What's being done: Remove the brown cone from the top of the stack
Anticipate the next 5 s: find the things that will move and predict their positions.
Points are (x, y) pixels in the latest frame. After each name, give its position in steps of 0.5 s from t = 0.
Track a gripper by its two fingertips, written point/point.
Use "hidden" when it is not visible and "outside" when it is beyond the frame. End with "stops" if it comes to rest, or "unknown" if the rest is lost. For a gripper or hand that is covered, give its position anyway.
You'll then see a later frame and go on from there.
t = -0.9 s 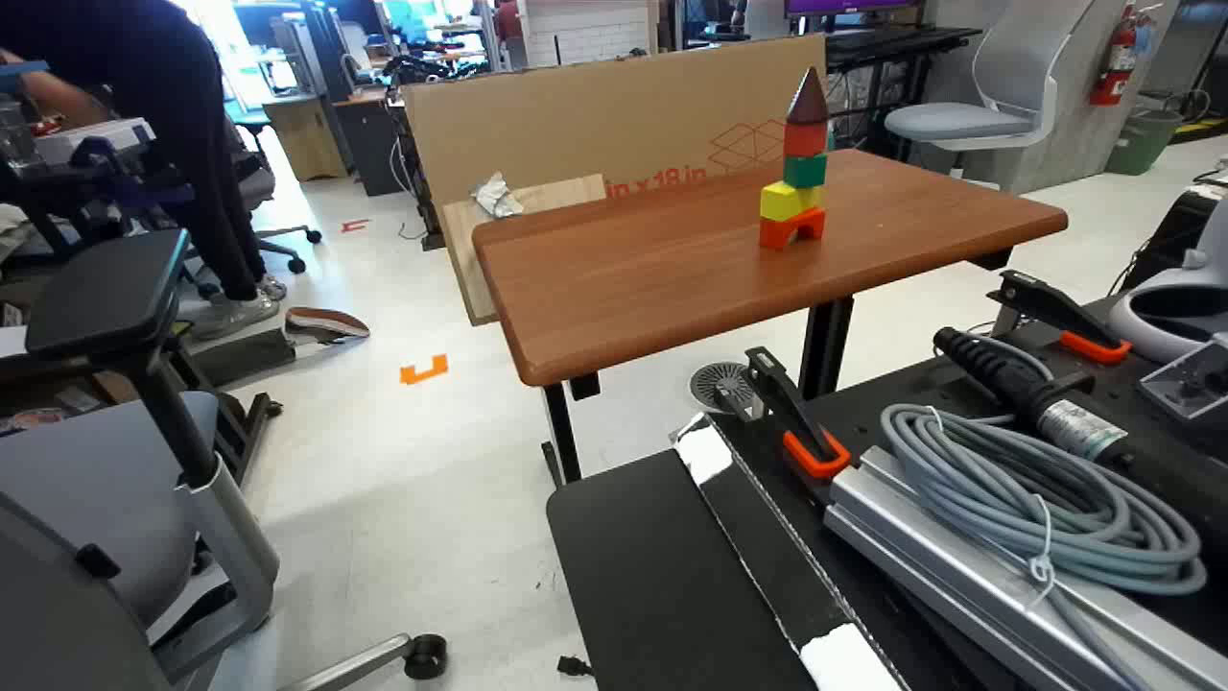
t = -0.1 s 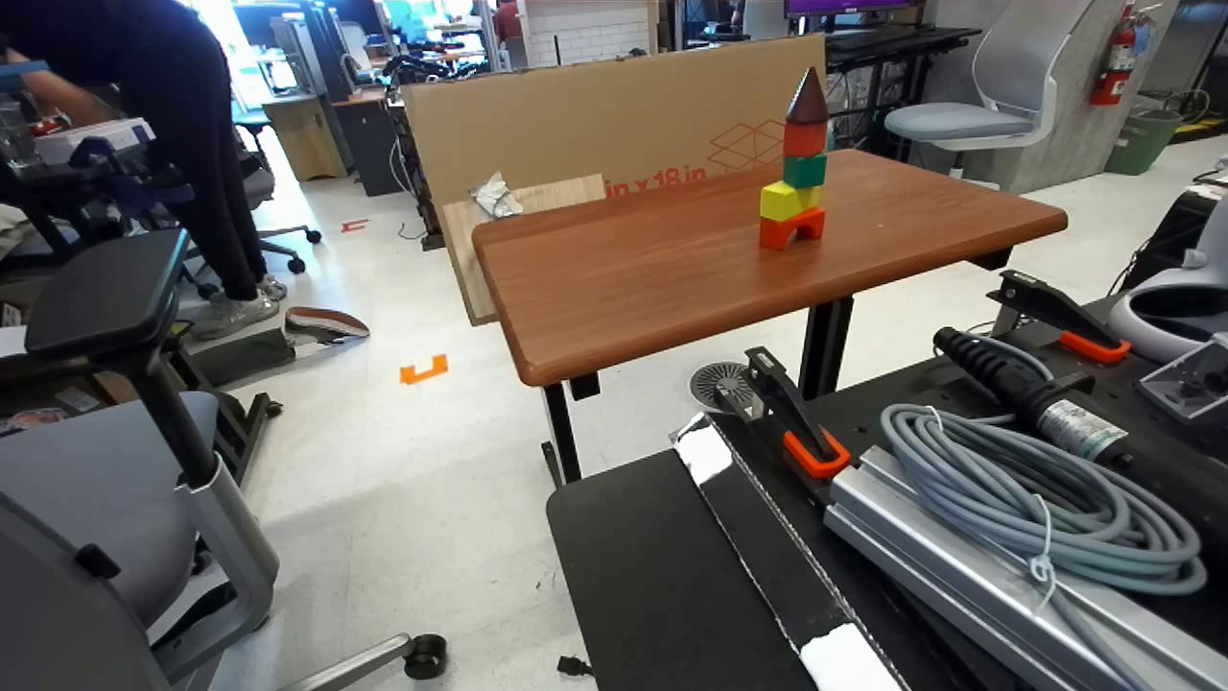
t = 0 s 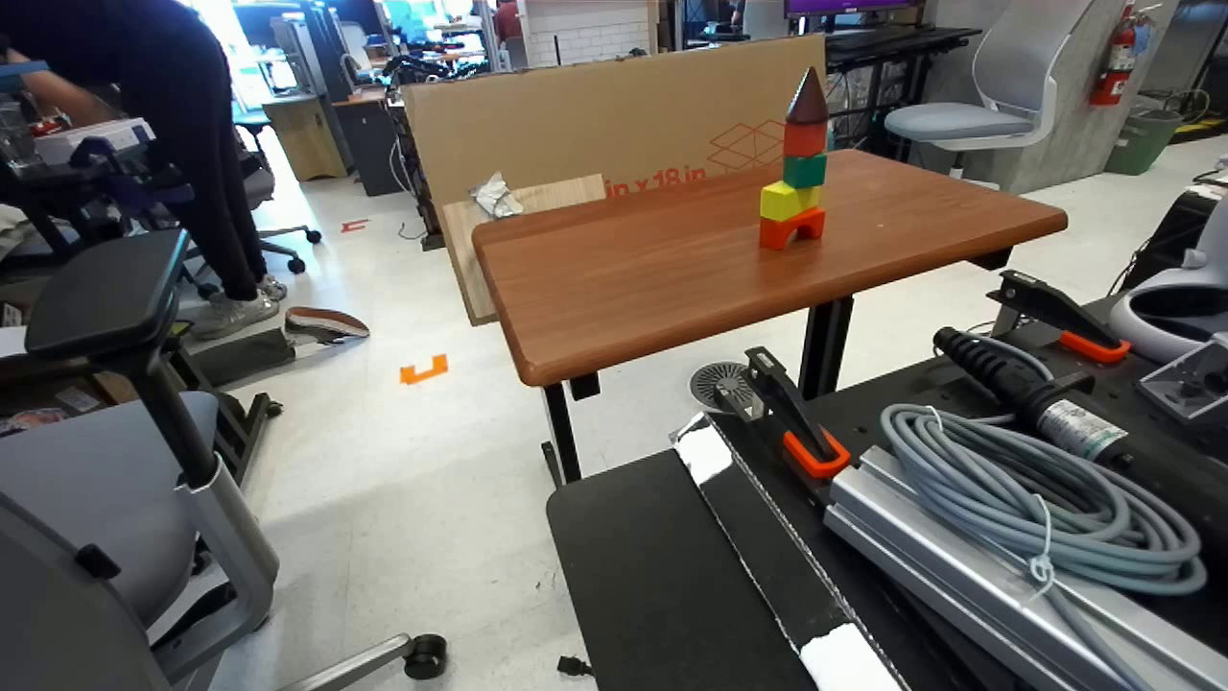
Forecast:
brown cone: (808, 100) (808, 100) (808, 100) (808, 100) (808, 100) (824, 97) (840, 95) (848, 135) (844, 180) stops
robot gripper: outside outside outside outside (787, 108)/(827, 96) (806, 104)/(840, 94) (825, 101)/(853, 93) (836, 141)/(859, 133) (833, 184)/(855, 176) (808, 152)/(846, 144) (787, 108)/(842, 100)

